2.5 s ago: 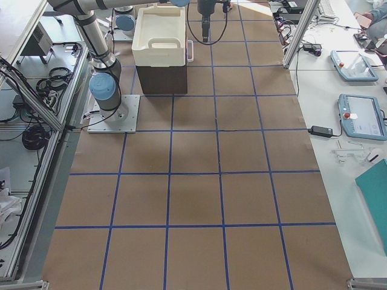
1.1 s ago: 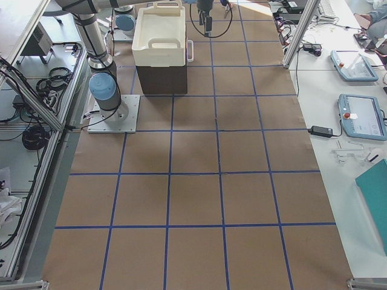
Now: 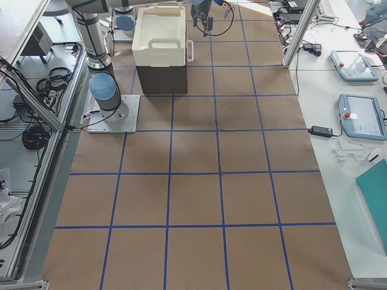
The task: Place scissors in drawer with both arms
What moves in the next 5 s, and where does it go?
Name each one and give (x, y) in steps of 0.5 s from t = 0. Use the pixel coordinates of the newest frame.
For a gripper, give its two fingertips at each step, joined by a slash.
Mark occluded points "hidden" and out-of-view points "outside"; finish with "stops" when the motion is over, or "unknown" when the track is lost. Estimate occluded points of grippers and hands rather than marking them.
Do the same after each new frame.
wooden drawer with white handle: (172, 55) (172, 55) (172, 55) (172, 55) (172, 55) (172, 55) (173, 55) (176, 55) (183, 55) (192, 55) (200, 55)
robot's left gripper: outside/(209, 6) outside/(210, 3) outside/(210, 2) outside/(210, 2) outside/(210, 2) outside/(208, 1) outside outside outside outside outside
robot's right gripper: (195, 28)/(205, 37) (199, 35)/(212, 43) (201, 40)/(216, 45) (199, 46)/(213, 50) (194, 50)/(208, 54) (193, 51)/(207, 56) (191, 54)/(205, 59) (194, 56)/(207, 59) (203, 55)/(212, 57) (213, 55)/(222, 57) (220, 56)/(229, 58)

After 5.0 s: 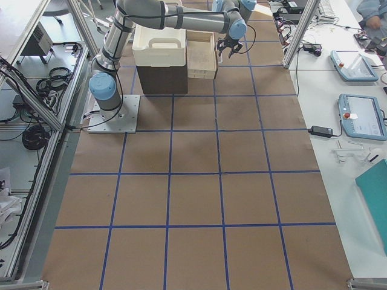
robot's left gripper: outside (230, 2)/(220, 3) (231, 8)/(221, 8) (232, 9)/(221, 10) (231, 12)/(221, 12) (230, 12)/(222, 12) (229, 11)/(225, 11) (231, 8)/(226, 8) (230, 3)/(225, 3) (227, 8)/(221, 8) (217, 26)/(211, 26)
robot's right gripper: (220, 56)/(229, 58) (223, 56)/(232, 58) (223, 52)/(236, 54) (221, 33)/(237, 35) (203, 23)/(219, 28) (191, 23)/(203, 30) (197, 29)/(206, 39) (197, 27)/(199, 39) (196, 21)/(195, 33) (203, 21)/(203, 32) (208, 24)/(208, 34)

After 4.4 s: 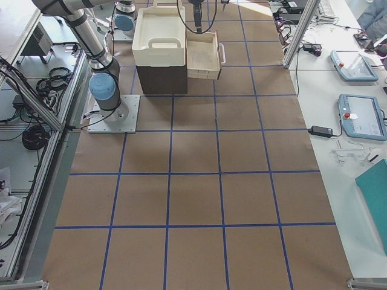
orange and grey scissors: hidden (215, 18) (210, 28) (205, 38) (202, 45) (202, 47) stops
robot's left gripper: (227, 6)/(222, 6) (218, 23)/(212, 23) (207, 37)/(202, 37) (206, 44)/(200, 44) (205, 49)/(199, 48) (209, 44)/(196, 44) (215, 25)/(200, 26) (221, 1)/(209, 6) outside outside outside
robot's right gripper: (200, 21)/(200, 32) (208, 23)/(208, 34) (206, 24)/(206, 35) stops

